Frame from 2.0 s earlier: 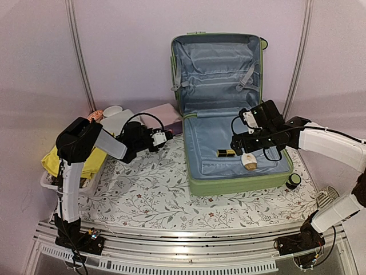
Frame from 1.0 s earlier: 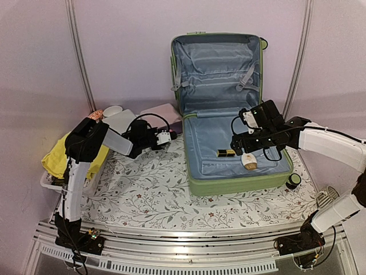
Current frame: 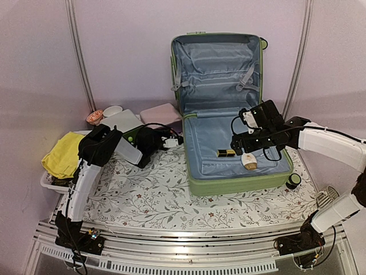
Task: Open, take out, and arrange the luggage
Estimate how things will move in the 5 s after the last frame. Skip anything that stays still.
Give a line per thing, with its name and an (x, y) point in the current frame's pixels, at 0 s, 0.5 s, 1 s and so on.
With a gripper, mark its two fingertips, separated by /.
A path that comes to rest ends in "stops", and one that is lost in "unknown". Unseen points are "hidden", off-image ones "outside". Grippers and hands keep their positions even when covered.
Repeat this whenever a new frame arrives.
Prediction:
pink box with purple drawer: (163, 119) (163, 119) (163, 121) (165, 127) (164, 131) (164, 134) (163, 137) stops
black and gold lipstick box: (226, 153) (226, 153) (227, 154) (230, 159) stops
white bottle with tan cap: (249, 161) (249, 161) (250, 162) (253, 166) stops
robot's left gripper: (169, 128)/(169, 133) (170, 128)/(170, 132) (168, 131)/(168, 135) (165, 140)/(166, 143) (162, 143)/(162, 147) (159, 148)/(159, 152) (157, 150)/(158, 160) (154, 150)/(159, 169) (152, 143)/(163, 164) (147, 127)/(164, 149) (140, 118)/(159, 129)
robot's right gripper: (232, 146)/(253, 139) (232, 146)/(253, 139) (232, 145)/(253, 139) (231, 145)/(252, 139) (229, 150)/(250, 143) (229, 151)/(249, 145) (228, 152)/(248, 146) (229, 153)/(248, 147) (228, 153)/(247, 147) (228, 152)/(248, 147) (233, 145)/(253, 143)

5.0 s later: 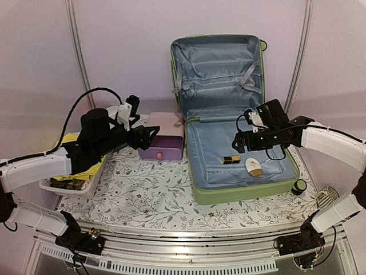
black and gold lipstick box: (230, 160) (230, 160) (230, 160) (230, 160) (230, 160) (230, 160) (230, 160) (230, 160) (230, 160) (229, 157) (226, 152)
robot's left gripper: (140, 118)/(159, 129) (145, 119)/(161, 126) (144, 119)/(158, 125) (147, 120)/(160, 126) (147, 122)/(160, 128) (147, 123)/(160, 128) (151, 129)/(164, 134) (151, 128)/(164, 133) (150, 126)/(163, 132) (150, 126)/(163, 132) (155, 119)/(167, 123)
robot's right gripper: (233, 145)/(253, 143) (236, 148)/(257, 148) (236, 151)/(256, 151) (238, 151)/(258, 151) (241, 154)/(261, 155) (238, 161)/(258, 161) (229, 162)/(249, 162) (223, 158)/(242, 157) (222, 160)/(240, 159) (223, 158)/(238, 158) (221, 151)/(236, 148)

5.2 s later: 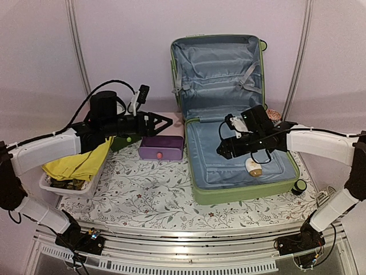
black and gold lipstick box: (225, 150) (228, 140) (226, 137) (224, 142) (220, 155) (233, 171) (233, 171) (233, 171) (233, 171) (233, 171) (230, 166)
small black square: hidden hidden hidden hidden (218, 162) (243, 169) stops
robot's left gripper: (162, 120)/(172, 122) (195, 135)/(201, 128) (216, 144)/(221, 131) (222, 143)/(223, 136) (222, 141)/(223, 137) (222, 143)/(223, 140) (212, 141)/(225, 142) (226, 159)/(237, 174) (228, 159)/(237, 173) (230, 167)/(236, 178) (228, 165)/(231, 169)
robot's right gripper: (218, 151)/(233, 147) (220, 143)/(233, 135) (219, 142)/(230, 133) (216, 145)/(226, 135) (214, 145)/(226, 133) (216, 145)/(231, 134) (233, 151)/(250, 146) (258, 152)/(277, 155) (263, 147)/(282, 152) (263, 146)/(282, 151) (262, 144)/(281, 150)

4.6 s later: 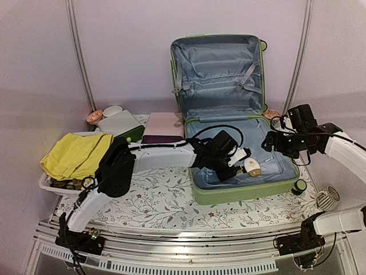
black and gold lipstick box: (233, 171) (221, 159) (178, 129) (163, 135) (160, 142) stops
white bottle with tan cap: (252, 167) (252, 167) (252, 167) (252, 167) (252, 167) (252, 167) (252, 167) (253, 168) (251, 166) (242, 150) (228, 145)
robot's left gripper: (230, 168)/(234, 175) (228, 157)/(231, 161) (183, 132)/(186, 135) (160, 135)/(164, 138) (160, 143)/(162, 148) (157, 132)/(164, 148) (150, 105)/(163, 120) (139, 110)/(157, 119) (132, 103)/(150, 107) (154, 110)/(167, 109) (201, 136)/(210, 130)
robot's right gripper: (263, 145)/(282, 151) (262, 144)/(281, 149) (259, 144)/(277, 149) (258, 144)/(275, 149) (257, 140)/(275, 145) (257, 144)/(275, 149) (257, 155)/(277, 160) (248, 165)/(265, 169) (247, 167)/(255, 170) (243, 148)/(250, 151) (217, 144)/(223, 145)

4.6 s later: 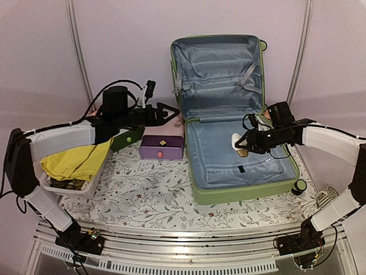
white bottle with tan cap: (240, 145) (224, 146) (212, 150) (221, 174) (232, 173) (230, 173) (227, 173) (226, 167) (231, 167) (236, 168) (237, 168)
robot's left gripper: (168, 114)/(179, 112) (203, 140)/(211, 133) (208, 138)/(212, 134) (208, 136)/(210, 134) (208, 141)/(216, 138) (215, 156)/(222, 157) (216, 165)/(222, 166) (214, 163)/(222, 166) (216, 151)/(229, 164) (227, 150)/(240, 167) (221, 158)/(235, 173)
robot's right gripper: (236, 146)/(243, 148) (213, 144)/(219, 145) (206, 147)/(213, 147) (209, 146)/(221, 144) (220, 148)/(234, 146) (244, 165)/(256, 170) (235, 172)/(240, 176) (237, 161)/(238, 163) (238, 154)/(239, 156) (239, 152)/(240, 153) (241, 156)/(249, 162)

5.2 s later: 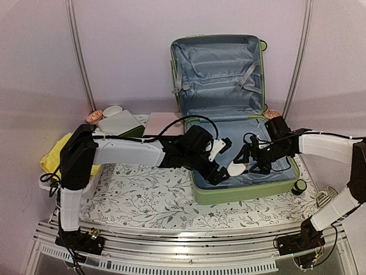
white bottle with tan cap: (237, 168) (237, 168) (234, 167) (227, 164) (222, 162) (222, 162) (226, 162) (229, 162) (229, 160) (226, 151) (223, 144)
small black square: hidden hidden hidden hidden hidden (231, 168) (235, 169) (236, 169) stops
robot's left gripper: (214, 162)/(228, 177) (205, 156)/(220, 166) (198, 148)/(213, 158) (196, 147)/(211, 157) (196, 147)/(211, 157) (195, 147)/(210, 157) (195, 147)/(210, 157) (194, 146)/(209, 155) (188, 145)/(203, 153) (187, 144)/(202, 153) (177, 125)/(189, 134)
robot's right gripper: (234, 162)/(249, 171) (231, 163)/(247, 176) (228, 162)/(238, 171) (225, 154)/(230, 160) (223, 154)/(227, 159) (223, 158)/(224, 159) (221, 150)/(233, 158) (220, 158)/(237, 161) (223, 160)/(238, 162) (224, 159)/(236, 161) (212, 141)/(222, 143)

